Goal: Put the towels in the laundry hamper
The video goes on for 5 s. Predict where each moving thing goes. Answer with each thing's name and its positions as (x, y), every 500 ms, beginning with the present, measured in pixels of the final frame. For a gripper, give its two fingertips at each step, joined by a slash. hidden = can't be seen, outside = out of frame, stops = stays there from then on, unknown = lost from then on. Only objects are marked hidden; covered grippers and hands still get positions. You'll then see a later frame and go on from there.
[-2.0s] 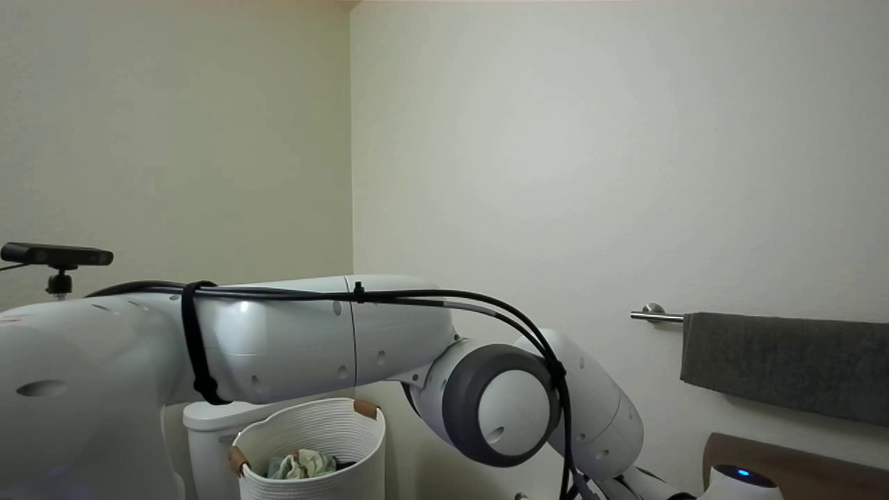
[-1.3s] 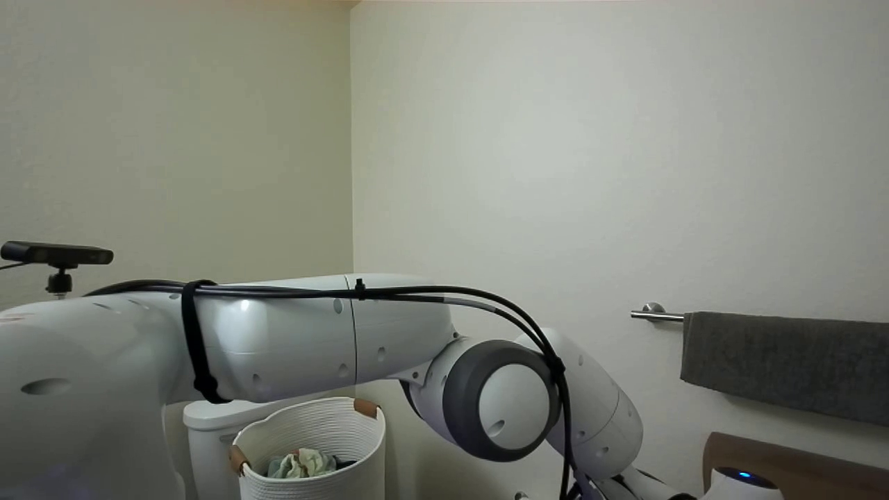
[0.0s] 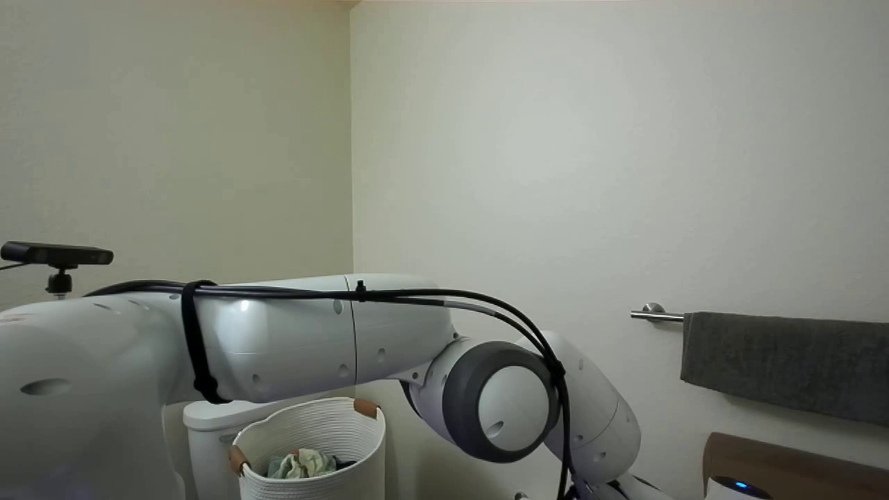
blue and white striped towel: hidden hidden hidden (686, 489) (682, 467) (665, 459) (643, 458) (582, 437) (556, 408) (473, 364) (394, 321)
gripper: outside outside outside outside (646, 430)/(640, 427) (637, 408)/(631, 406) (612, 412)/(607, 410) (544, 347)/(540, 346) (492, 283)/(489, 282) (436, 225)/(434, 225) (417, 215)/(414, 215)

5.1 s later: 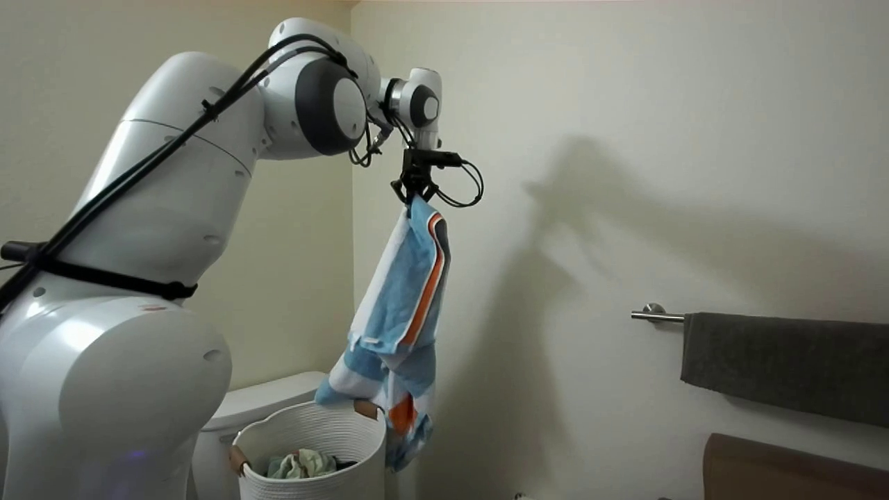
blue and white striped towel: (397, 333) (362, 313) (350, 294) (343, 281) (332, 276) (324, 298) (302, 316) (309, 327) (334, 334) (327, 351) (316, 367)
gripper: (413, 218)/(410, 218) (362, 206)/(360, 206) (344, 168)/(342, 169) (340, 146)/(338, 148) (332, 143)/(330, 144) (324, 163)/(322, 164) (306, 181)/(304, 182) (313, 193)/(311, 194) (345, 196)/(343, 197) (331, 218)/(329, 219) (317, 237)/(315, 238)

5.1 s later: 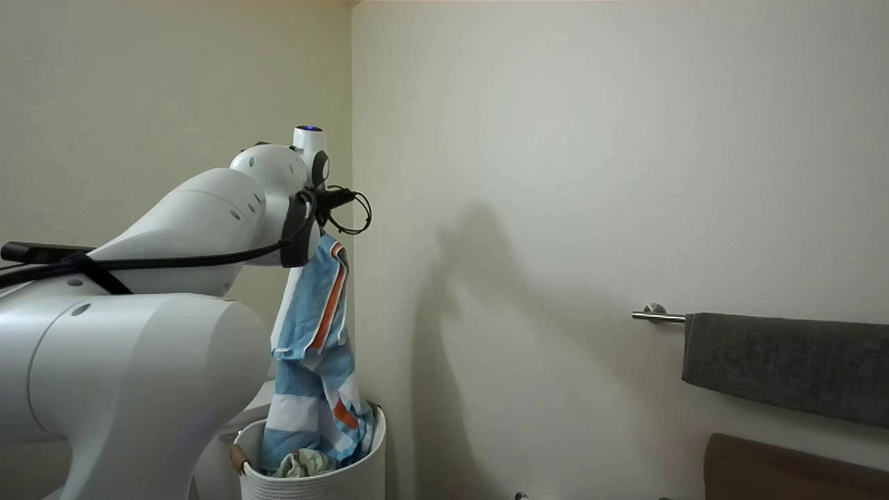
blue and white striped towel: (314, 371) (312, 378) (310, 385) (309, 389) (311, 385) (312, 383) (308, 387) (300, 393) stops
gripper: (315, 241)/(313, 242) (314, 249)/(312, 250) (308, 273)/(306, 274) (310, 280)/(307, 280) (319, 272)/(316, 273) (319, 267)/(316, 267) (312, 277)/(309, 277) (282, 291)/(279, 291) (281, 289)/(278, 288) (288, 285)/(286, 285) (293, 278)/(290, 278)

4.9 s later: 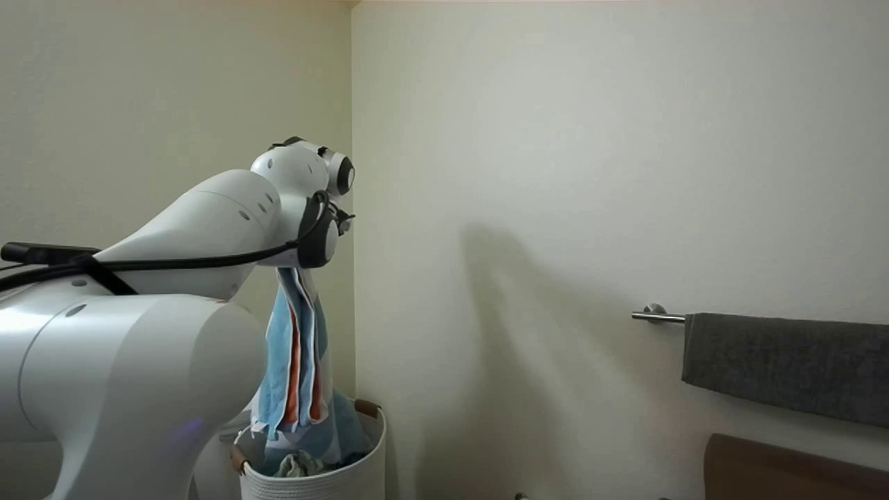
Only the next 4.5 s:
blue and white striped towel: (301, 387) (298, 407) (291, 435) (288, 446) stops
gripper: (292, 278)/(290, 278) (296, 279)/(290, 279) (316, 287)/(295, 286) (318, 292)/(288, 288) (322, 294)/(293, 290) (364, 272)/(339, 276) (385, 251)/(365, 257) (382, 257)/(362, 263) (397, 233)/(380, 241) (449, 181)/(438, 194)

